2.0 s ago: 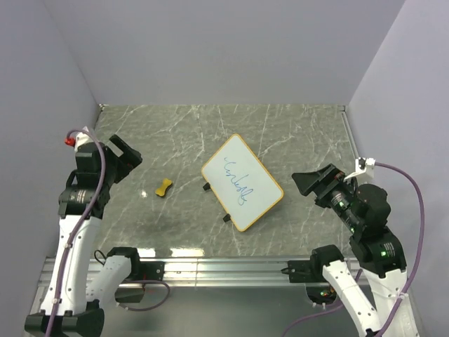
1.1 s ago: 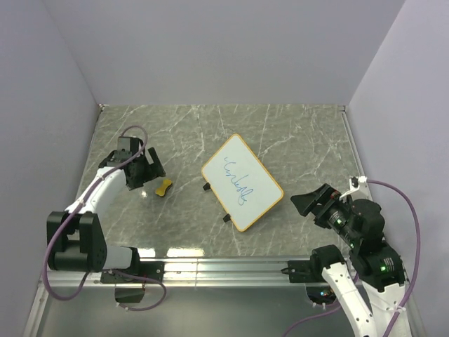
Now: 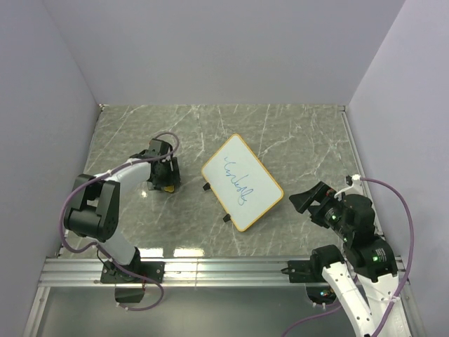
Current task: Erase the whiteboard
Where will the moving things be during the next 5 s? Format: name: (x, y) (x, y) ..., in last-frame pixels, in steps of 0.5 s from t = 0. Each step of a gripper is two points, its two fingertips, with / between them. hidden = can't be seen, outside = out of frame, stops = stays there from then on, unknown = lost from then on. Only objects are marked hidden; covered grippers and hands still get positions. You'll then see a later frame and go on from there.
yellow bone-shaped eraser: (168, 185) (170, 184) (174, 184) (210, 188) (246, 192) (253, 194) (253, 195) (249, 198) (242, 202) (242, 201) (231, 202)
robot's left gripper: (161, 188)/(178, 185) (166, 185)/(177, 184) (170, 185)/(176, 184) (218, 171)/(224, 172) (247, 192)/(253, 193) (253, 193)/(259, 195) (252, 194)/(258, 196) (247, 198)/(253, 199) (231, 207)/(236, 207) (250, 194)/(256, 195) (227, 199)/(233, 199)
robot's right gripper: (291, 196)/(308, 206) (291, 197)/(308, 207) (287, 192)/(304, 202) (277, 173)/(294, 181) (269, 171)/(280, 176) (269, 180)/(277, 184) (268, 187)/(271, 188) (268, 188)/(271, 188) (267, 185)/(269, 186) stops

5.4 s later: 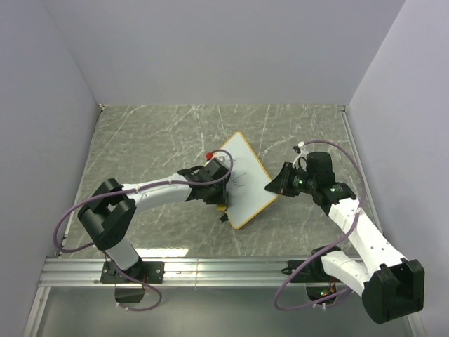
yellow bone-shaped eraser: (222, 202) (251, 192) (220, 200) (258, 194) (233, 193) (264, 192) (244, 189) (222, 187) (240, 179) (236, 171) (223, 174)
robot's left gripper: (221, 202)/(227, 202) (250, 191)/(256, 191) (217, 201)/(222, 200) (258, 194)/(263, 194) (231, 195)/(236, 194) (263, 193)/(268, 194) (236, 186)/(241, 186) (222, 190)/(227, 189) (238, 181)/(244, 181) (236, 173)/(241, 173) (218, 177)/(224, 176)

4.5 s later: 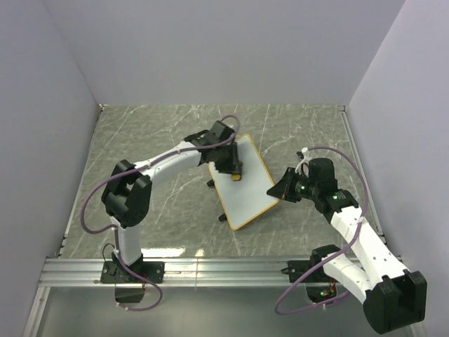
yellow bone-shaped eraser: (236, 171) (224, 174) (246, 163) (220, 170) (232, 164) (230, 159) (227, 156) (229, 156) (223, 155) (239, 149) (227, 168)
robot's left gripper: (236, 173)/(241, 173) (218, 177)/(224, 176) (248, 164)/(254, 164) (217, 173)/(222, 172) (244, 161)/(249, 160) (219, 163)/(223, 161) (233, 156)/(238, 155) (232, 157)/(237, 156) (220, 158)/(225, 157) (241, 149)/(246, 149) (221, 173)/(226, 172)

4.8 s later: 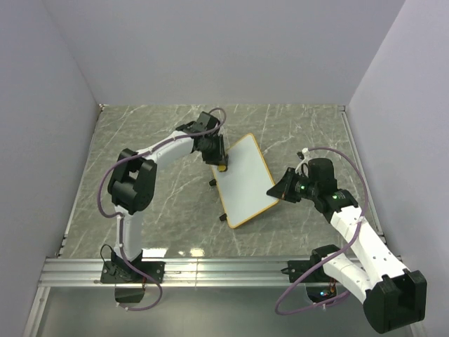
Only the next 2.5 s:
yellow bone-shaped eraser: (222, 163) (236, 177) (212, 164) (191, 165) (184, 189) (187, 192)
robot's left gripper: (222, 165)/(227, 164) (235, 179)/(241, 179) (228, 152)/(234, 151) (185, 177)/(190, 176) (177, 192)/(187, 190) (170, 195)/(192, 191)
robot's right gripper: (269, 192)/(270, 193) (270, 193)/(271, 193) (271, 196)/(272, 197) (270, 197)/(275, 198) (270, 198)/(287, 204) (274, 191)/(292, 197)

